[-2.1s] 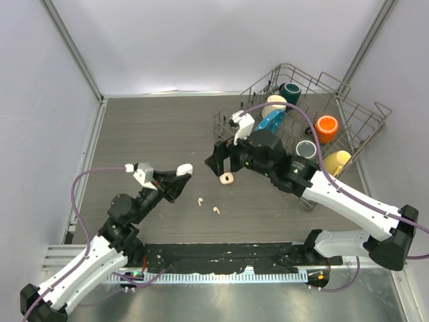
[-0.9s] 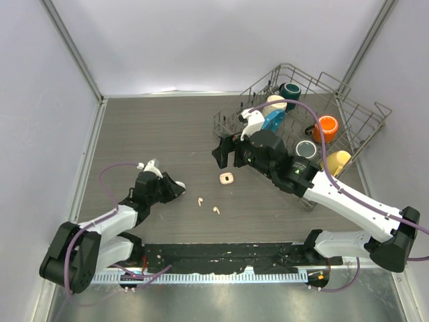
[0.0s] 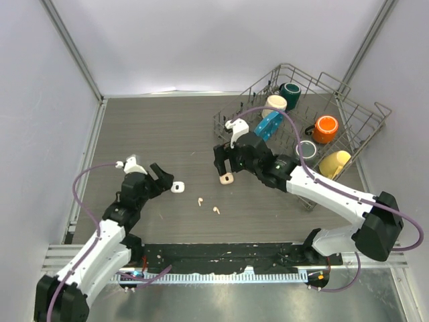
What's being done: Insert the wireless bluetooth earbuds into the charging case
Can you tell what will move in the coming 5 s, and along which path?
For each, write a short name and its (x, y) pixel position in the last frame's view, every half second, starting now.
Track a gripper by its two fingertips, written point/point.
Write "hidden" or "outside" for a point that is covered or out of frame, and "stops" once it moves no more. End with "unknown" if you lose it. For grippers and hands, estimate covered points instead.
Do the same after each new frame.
beige charging case: (227, 178) (227, 178) (227, 178) (227, 178) (224, 181) (221, 184) (221, 184) (220, 185) (218, 182) (214, 175) (209, 181)
robot's left gripper: (155, 183)/(171, 175) (149, 182)/(169, 175) (153, 183)/(173, 178) (153, 183)/(173, 179) (154, 182)/(173, 178) (154, 182)/(173, 178) (155, 181)/(174, 177) (154, 175)/(171, 172) (152, 173)/(169, 170) (162, 175)/(178, 173) (178, 176)/(191, 179)
robot's right gripper: (215, 163)/(236, 153) (225, 186)/(238, 168) (229, 198)/(233, 178) (229, 189)/(232, 169) (227, 191)/(229, 173) (222, 194)/(225, 180) (222, 192)/(225, 175) (221, 193)/(222, 178) (222, 192)/(223, 181) (215, 187)/(217, 176) (209, 188)/(212, 175)

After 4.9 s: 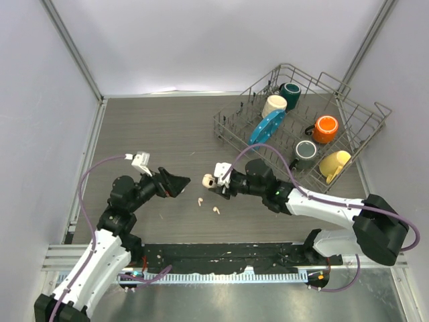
beige charging case: (209, 180) (210, 181) (210, 181) (210, 181) (210, 180) (195, 174) (178, 172) stops
robot's left gripper: (174, 176)/(189, 178) (194, 180)/(204, 187) (201, 183)/(212, 188) (207, 184)/(214, 187) (214, 186)/(216, 187) (194, 174)/(197, 176) (179, 171)/(182, 174) (183, 172)/(186, 176) (181, 170)/(185, 174) stops
robot's right gripper: (210, 187)/(213, 174) (211, 188)/(215, 175) (210, 190)/(213, 177) (210, 191)/(213, 178) (211, 191)/(214, 178) (207, 185)/(219, 164) (194, 158)/(207, 154) (182, 165)/(189, 172) (178, 165)/(181, 175) stops

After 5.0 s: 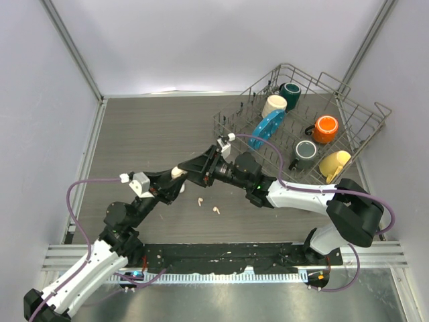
robot's right gripper: (179, 167)/(181, 174) (179, 168)/(181, 175) (179, 167)/(180, 174) (179, 167)/(180, 174) (179, 167)/(180, 174) (179, 167)/(180, 174) (179, 167)/(180, 174) (178, 168)/(185, 175) (190, 168)/(202, 163) (190, 185)/(201, 175) (185, 180)/(197, 173)

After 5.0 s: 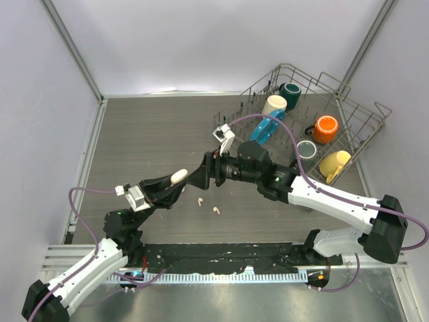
robot's right gripper: (185, 180)/(197, 173) (182, 178)/(193, 173) (182, 177)/(192, 173) (183, 167)/(193, 164) (217, 157)/(227, 155) (222, 195)/(228, 193) (216, 209)/(223, 205) (213, 208)/(221, 204) (213, 209)/(219, 204) (213, 209)/(218, 205) (215, 205)/(220, 203)

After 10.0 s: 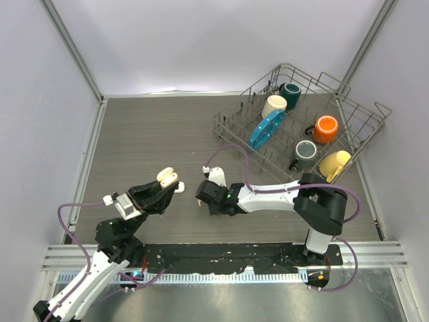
beige charging case: (168, 177) (167, 177) (167, 176) (169, 176) (176, 177) (178, 179) (179, 180) (179, 181) (179, 180) (171, 177) (168, 176)
beige earbud: hidden hidden hidden hidden (208, 168) (195, 172) (186, 180) (185, 179) (189, 175) (215, 160) hidden
robot's left gripper: (172, 175)/(177, 180) (173, 175)/(177, 180) (172, 175)/(177, 180) (172, 173)/(177, 178) (181, 175)/(185, 180) (183, 178)/(187, 183) (184, 179)/(188, 185) (185, 180)/(189, 186) (185, 180)/(189, 186) (176, 175)/(181, 180) (173, 174)/(177, 179)
robot's right gripper: (213, 207)/(220, 205) (215, 208)/(220, 206) (216, 206)/(220, 205) (220, 180)/(225, 179) (208, 168)/(213, 164) (191, 173)/(195, 168) (183, 180)/(187, 175) (182, 179)/(186, 174) (183, 177)/(187, 172) (208, 160)/(213, 157) (229, 197)/(233, 196)

